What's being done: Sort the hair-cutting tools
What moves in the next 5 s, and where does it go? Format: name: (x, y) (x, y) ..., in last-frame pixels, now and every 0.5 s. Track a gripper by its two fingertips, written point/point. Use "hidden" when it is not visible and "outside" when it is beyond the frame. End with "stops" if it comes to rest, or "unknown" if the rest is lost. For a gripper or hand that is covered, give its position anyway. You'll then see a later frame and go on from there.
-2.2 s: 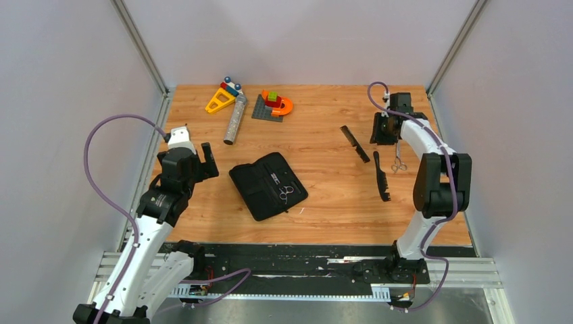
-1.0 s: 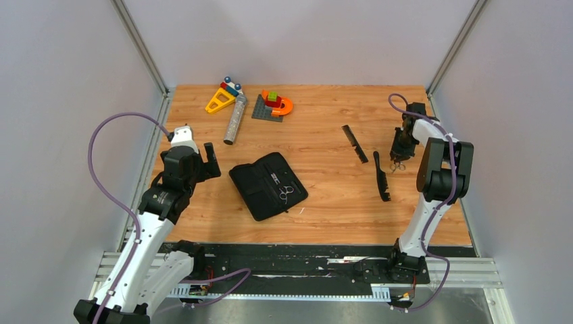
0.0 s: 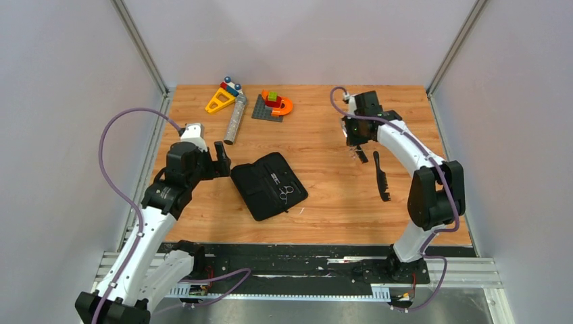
black zip case: (269, 186) (269, 186) (269, 186) (269, 186) (268, 185) (268, 182) (265, 171) stops
silver scissors: (351, 143) (312, 165) (305, 174) (313, 174) (320, 172) (324, 172) (326, 174) (323, 176) (315, 179) (312, 182) (308, 184)
silver scissors: (282, 188) (282, 188) (282, 188) (282, 188) (280, 189) (275, 191) (257, 181) stops
robot's left gripper: (203, 162)/(229, 160) (233, 154)/(254, 155) (251, 150)/(269, 149) (233, 188)/(257, 184) (239, 200)/(250, 197) (241, 173)/(242, 173) (259, 143)/(262, 145) (266, 137)/(280, 150) (225, 166)/(246, 165) (231, 182)/(244, 180) (242, 181)/(245, 181)
robot's right gripper: (349, 143)/(350, 143) (309, 167)/(310, 166) (306, 177)/(307, 176) (314, 176)/(315, 175) (322, 174)/(323, 174) (326, 175)/(326, 174) (324, 176)/(325, 176) (322, 178)/(323, 177) (317, 183)/(317, 183) (312, 186)/(312, 185) (311, 187)/(311, 186)

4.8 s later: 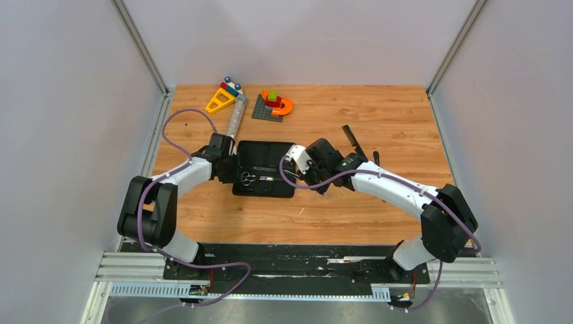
black zip case: (265, 169) (266, 167) (266, 166) (266, 166) (275, 170) (283, 174) (286, 175) stops
silver scissors: (307, 182) (309, 189) (311, 191) (313, 191) (313, 191) (317, 197) (323, 197) (323, 196) (316, 195) (311, 197) (309, 198)
silver scissors: (255, 178) (263, 177) (264, 176) (263, 176) (268, 181) (276, 182) (278, 183) stops
robot's left gripper: (239, 181)/(243, 180) (250, 183)/(256, 184) (240, 184)/(257, 184) (241, 195)/(253, 194) (249, 192)/(249, 192) (253, 189)/(259, 191) (253, 188)/(259, 190) (256, 188)/(260, 189) (258, 186)/(263, 188) stops
robot's right gripper: (311, 187)/(312, 187) (311, 193)/(312, 192) (312, 192)/(312, 191) (314, 192)/(314, 191) (314, 192)/(315, 191) (317, 199)/(318, 198) (327, 200)/(327, 199) (324, 200)/(324, 199) (317, 197)/(317, 196) (311, 199)/(311, 198) (309, 200)/(309, 199)

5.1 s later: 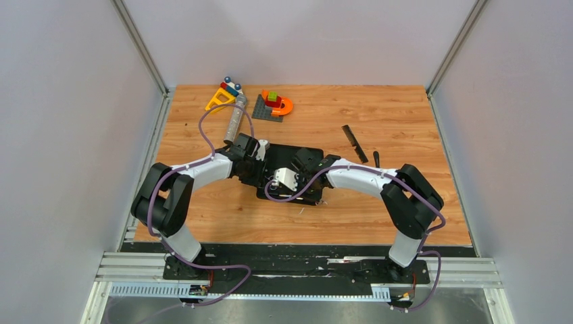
silver scissors: (309, 198) (307, 197) (306, 196) (303, 194) (303, 194) (299, 195) (296, 196) (297, 196) (302, 195) stops
robot's left gripper: (259, 185)/(264, 187) (259, 185)/(264, 187) (259, 185)/(264, 187) (259, 186)/(264, 187) (259, 186)/(264, 187) (259, 185)/(263, 186) (259, 186)/(263, 186) (259, 186)/(263, 186) (262, 199)/(267, 200) (242, 181)/(264, 185) (196, 154)/(225, 153)
robot's right gripper: (309, 200)/(309, 199) (310, 199)/(310, 198) (309, 199)/(309, 198) (305, 196)/(305, 195) (304, 196)/(304, 195) (295, 198)/(295, 197) (295, 200)/(296, 196) (299, 188)/(303, 181) (325, 174)/(336, 172) (351, 142)/(376, 149) (369, 138)/(393, 148)

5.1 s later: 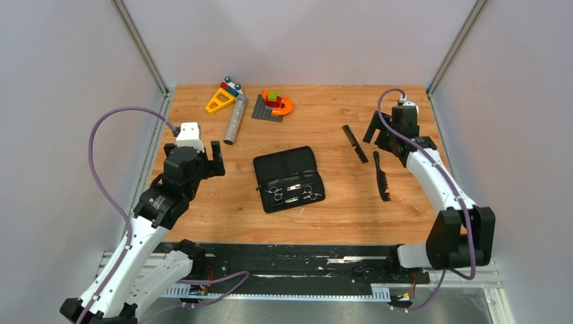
straight black comb: (355, 144) (355, 144) (355, 144) (354, 144) (368, 165) (382, 188) (381, 188) (377, 190) (363, 193) stops
robot's right gripper: (368, 137)/(391, 145) (362, 148)/(381, 153) (354, 142)/(369, 144) (352, 143)/(359, 142) (356, 148)/(357, 148) (355, 157)/(369, 156) (358, 173)/(374, 173) (360, 176)/(368, 176) (358, 177)/(364, 178) (355, 178)/(369, 180) (359, 179)/(363, 180)

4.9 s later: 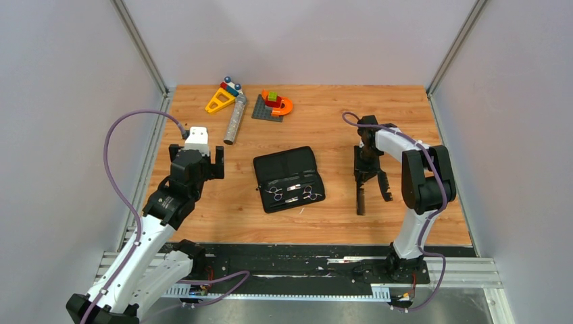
robot's right gripper: (358, 180)/(364, 180) (358, 179)/(361, 179) (356, 187)/(373, 191) (355, 206)/(371, 211) (354, 208)/(367, 212) (354, 209)/(360, 210) (354, 208)/(360, 210) (356, 215)/(369, 220) (356, 215)/(369, 219) (369, 193)/(387, 202) (366, 183)/(382, 189)

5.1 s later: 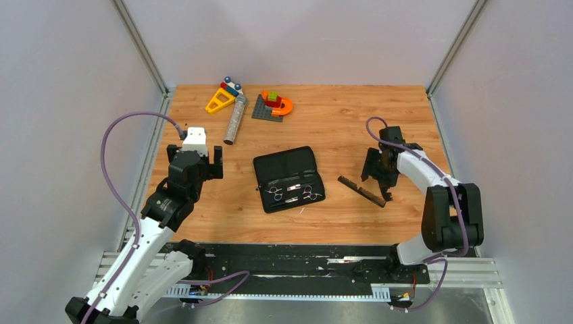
straight black comb: (362, 192) (362, 192) (362, 192) (362, 192) (362, 192) (361, 193) (359, 195) (360, 190) (372, 169) stops
robot's right gripper: (363, 180)/(379, 185) (341, 173)/(356, 168) (336, 178)/(347, 171) (335, 179)/(344, 172) (335, 180)/(343, 174) (336, 181)/(343, 176) (338, 179)/(343, 176) (342, 172)/(346, 171) (348, 164)/(354, 163) (381, 156)/(400, 166) (385, 157)/(398, 169)

